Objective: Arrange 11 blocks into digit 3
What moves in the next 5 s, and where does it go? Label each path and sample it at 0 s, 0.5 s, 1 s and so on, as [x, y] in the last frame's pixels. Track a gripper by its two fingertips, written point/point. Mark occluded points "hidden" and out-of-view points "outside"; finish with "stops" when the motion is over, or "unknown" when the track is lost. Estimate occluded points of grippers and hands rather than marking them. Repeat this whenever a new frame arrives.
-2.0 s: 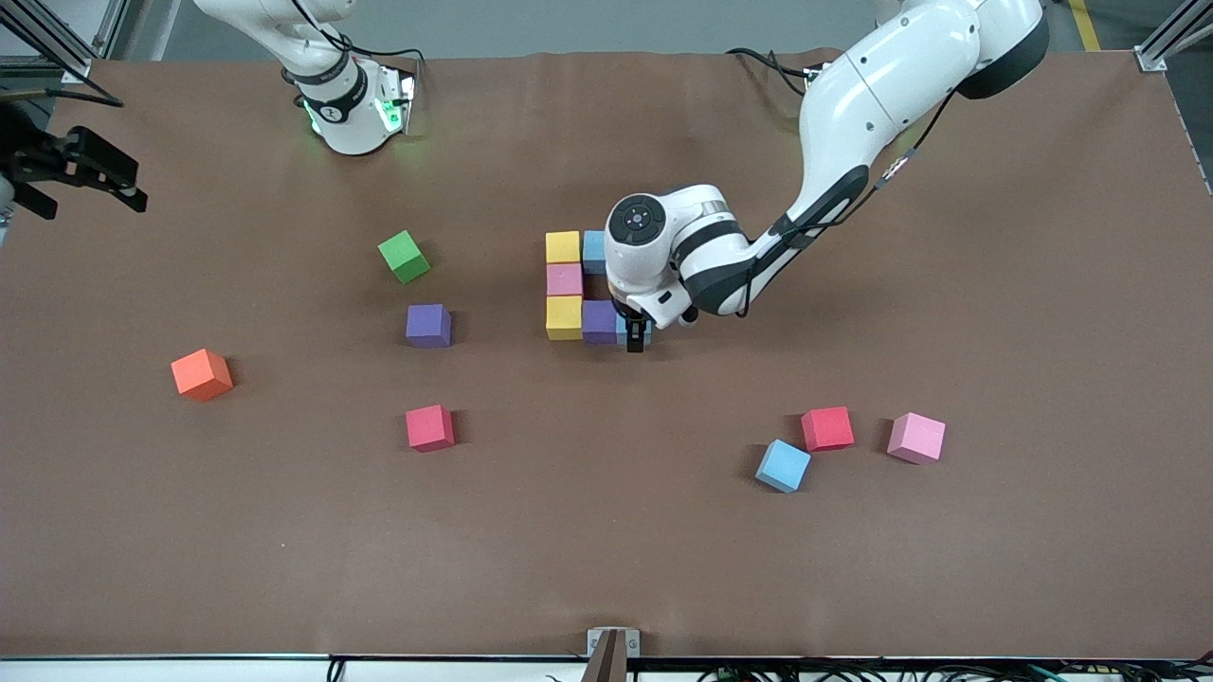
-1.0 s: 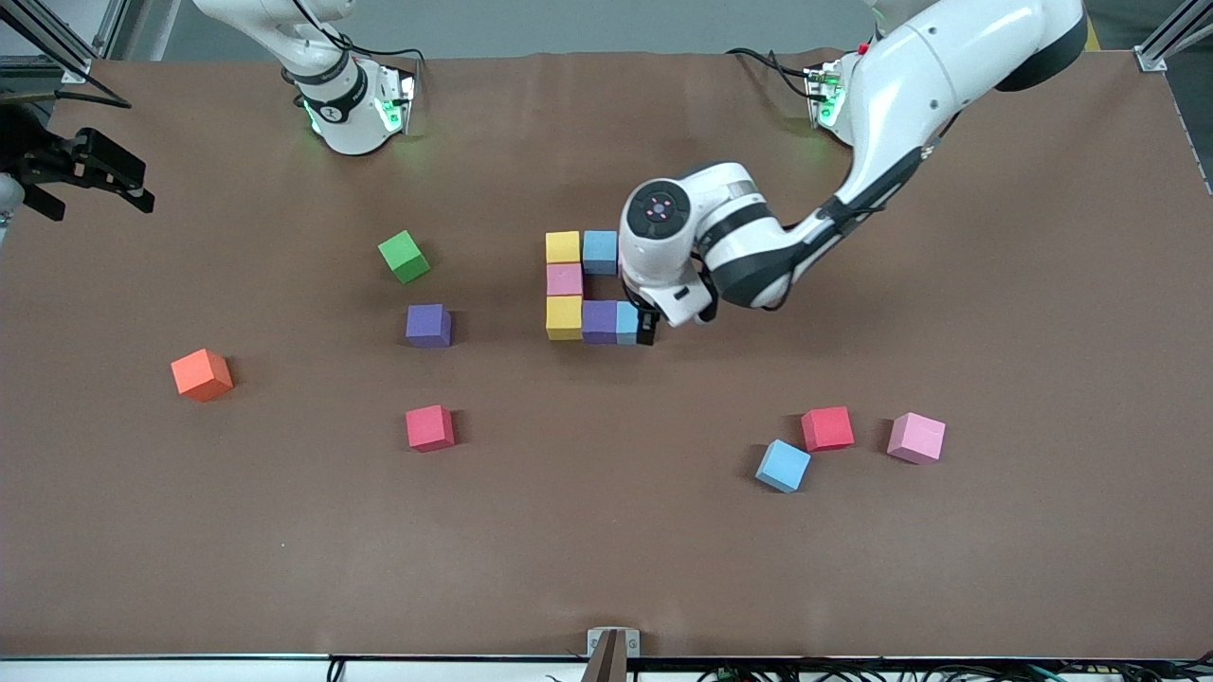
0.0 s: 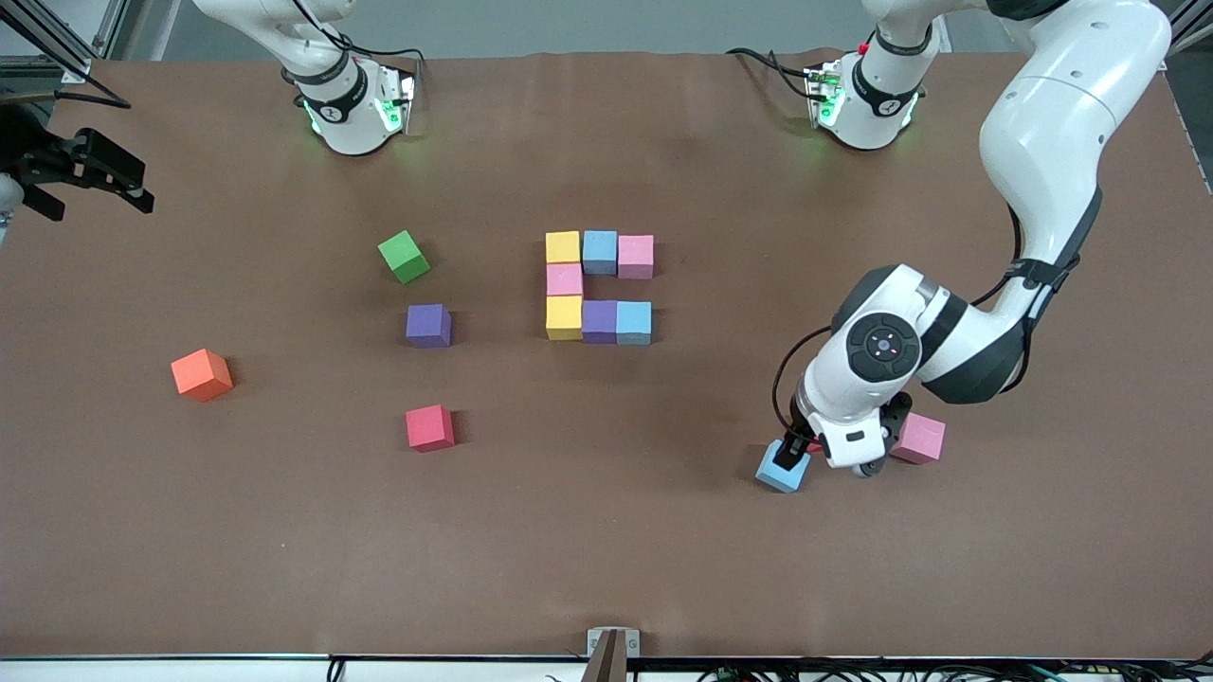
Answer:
light blue block: [783, 466] [783, 466] [783, 466] [783, 466] [781, 468] [776, 456] [773, 438] [767, 428] stops
robot's left gripper: [784, 456]/[809, 408] [774, 474]/[799, 429] [776, 486]/[799, 442] [772, 491]/[795, 447] [772, 488]/[791, 454] [783, 484]/[798, 455] [772, 456]/[783, 425] [761, 444]/[773, 412] stops
robot's right gripper: [67, 214]/[149, 207] [50, 211]/[135, 203] [51, 211]/[135, 206] [56, 210]/[139, 204] [65, 206]/[147, 200] [67, 207]/[148, 201] [62, 212]/[144, 206] [59, 216]/[142, 210] [101, 292]/[172, 290] [147, 333]/[211, 335] [241, 358]/[302, 366]

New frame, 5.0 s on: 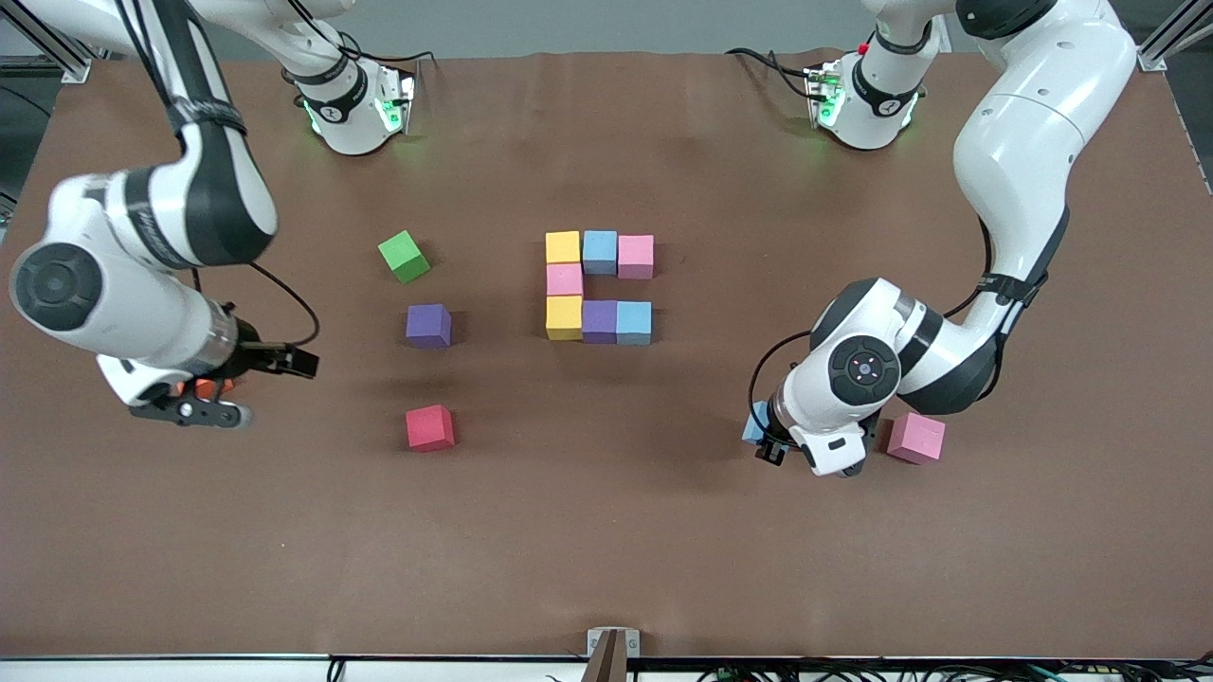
red block: [430, 428] [430, 428] [430, 428] [430, 428] [430, 428] [430, 428] [430, 428] [430, 428] [428, 430] [442, 424] [506, 393]
robot's right gripper: [247, 365]/[309, 372] [291, 419]/[349, 423] [323, 429]/[378, 433] [363, 433]/[416, 437] [379, 440]/[430, 444] [387, 437]/[438, 442] [405, 430]/[455, 436] [394, 432]/[444, 437] [400, 430]/[448, 434] [417, 428]/[448, 430] [492, 395]/[523, 397]

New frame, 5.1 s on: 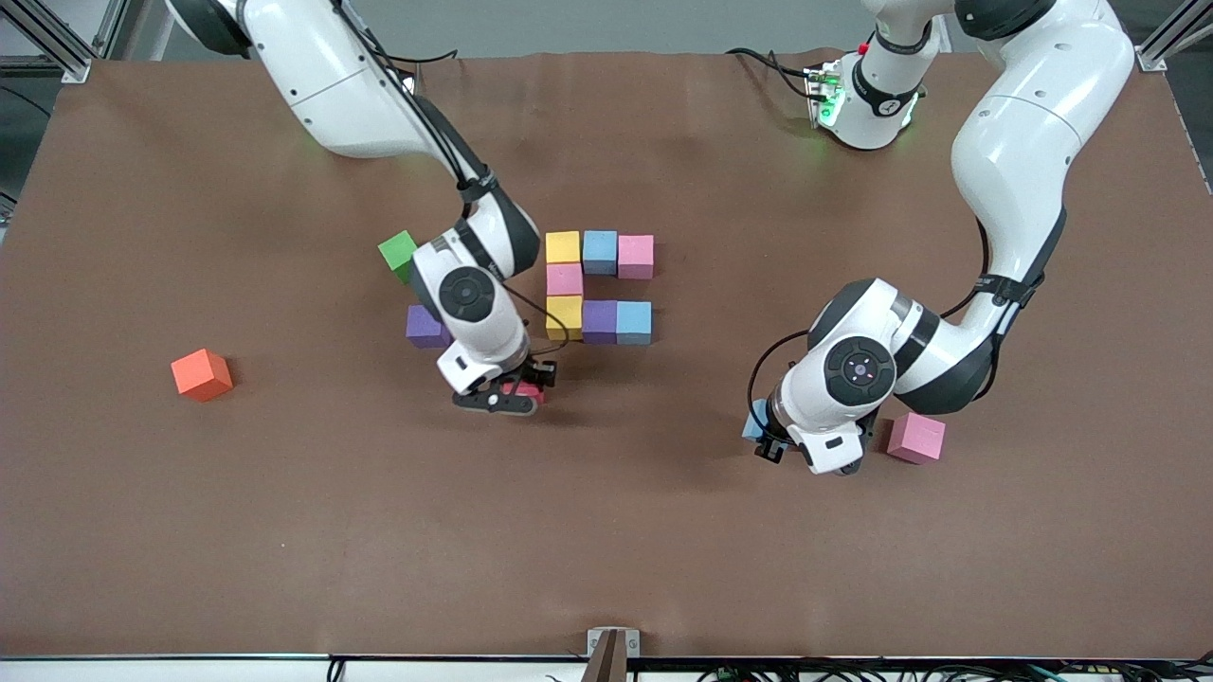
red block: [523, 385] [537, 375] [549, 366] [553, 361] [556, 358] stops
robot's right gripper: [508, 385]/[540, 388] [529, 372]/[560, 375] [537, 366]/[568, 369] [540, 364]/[571, 367] [543, 359]/[574, 362] stops

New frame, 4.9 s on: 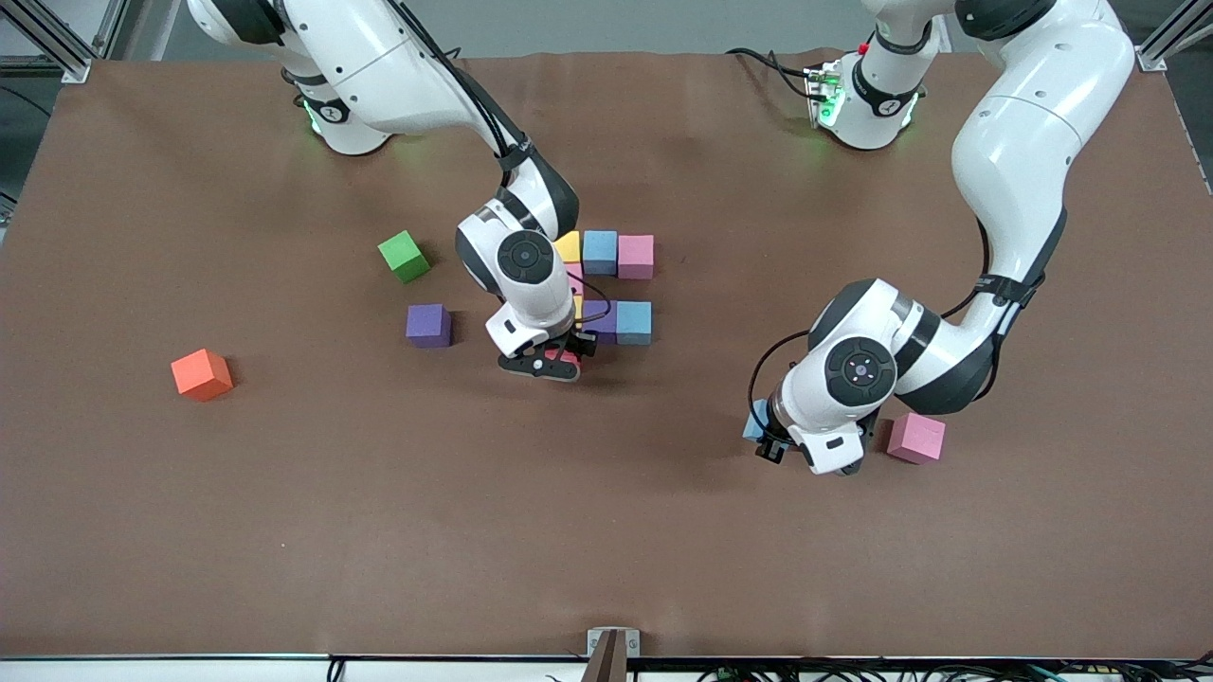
purple block: [428, 326] [428, 326] [428, 326] [428, 326] [428, 326] [428, 326] [428, 326] [428, 326] [429, 336] [440, 360] [465, 385]
robot's right gripper: [548, 352]/[579, 357] [540, 352]/[585, 358] [527, 364]/[577, 372] [445, 361]/[498, 370] [412, 334]/[461, 342] [398, 324]/[445, 331] [400, 325]/[447, 331] [404, 324]/[446, 329] [413, 332]/[442, 336] [416, 355]/[447, 359] [453, 387]/[485, 391]

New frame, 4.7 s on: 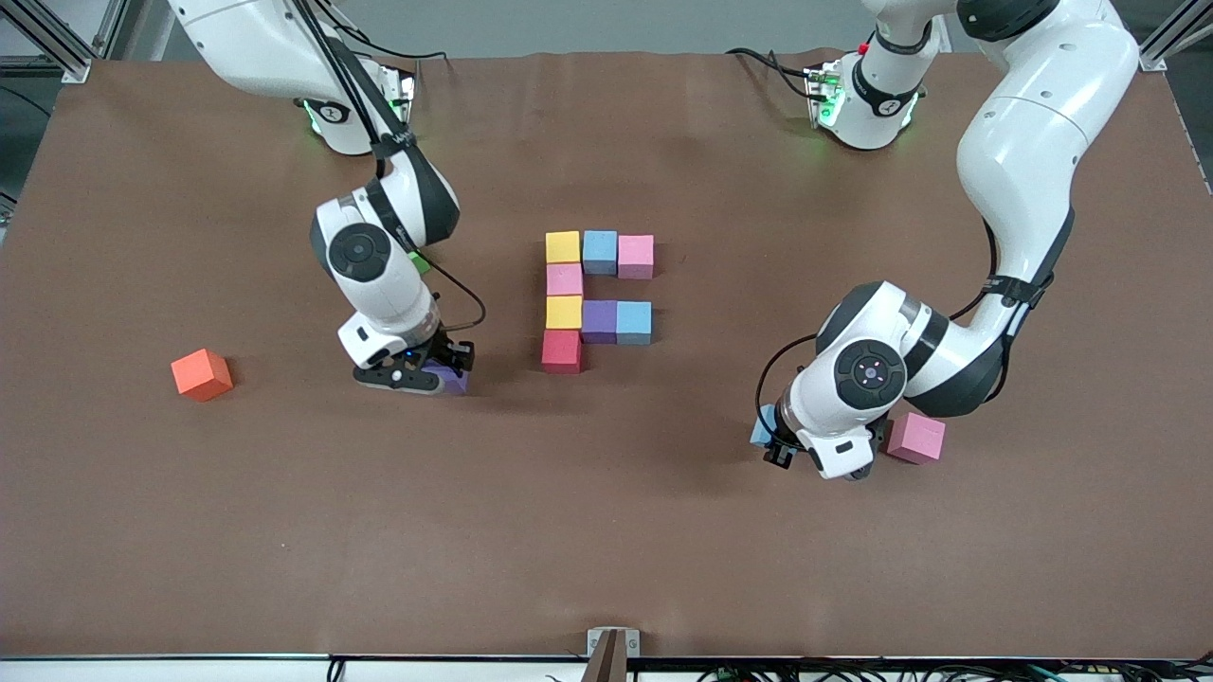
light blue block: [775, 428] [775, 428] [775, 428] [777, 430] [779, 432] [774, 436] [755, 446] [737, 447] [721, 446] [701, 441] [698, 440]
purple block: [447, 373] [476, 393] [510, 405] [536, 405] [546, 403] [549, 400] stops
robot's left gripper: [772, 448]/[783, 416] [772, 448]/[784, 416] [773, 448]/[784, 416] [776, 449]/[787, 417] [777, 450]/[788, 418] [775, 456]/[779, 422] [757, 469]/[756, 434] [741, 469]/[739, 435] [722, 466]/[720, 432] [705, 462]/[702, 428] [700, 459]/[698, 426]
robot's right gripper: [429, 370]/[461, 374] [463, 395]/[496, 399] [493, 401]/[524, 406] [519, 402]/[550, 406] [530, 401]/[560, 405] [535, 398]/[565, 402] stops

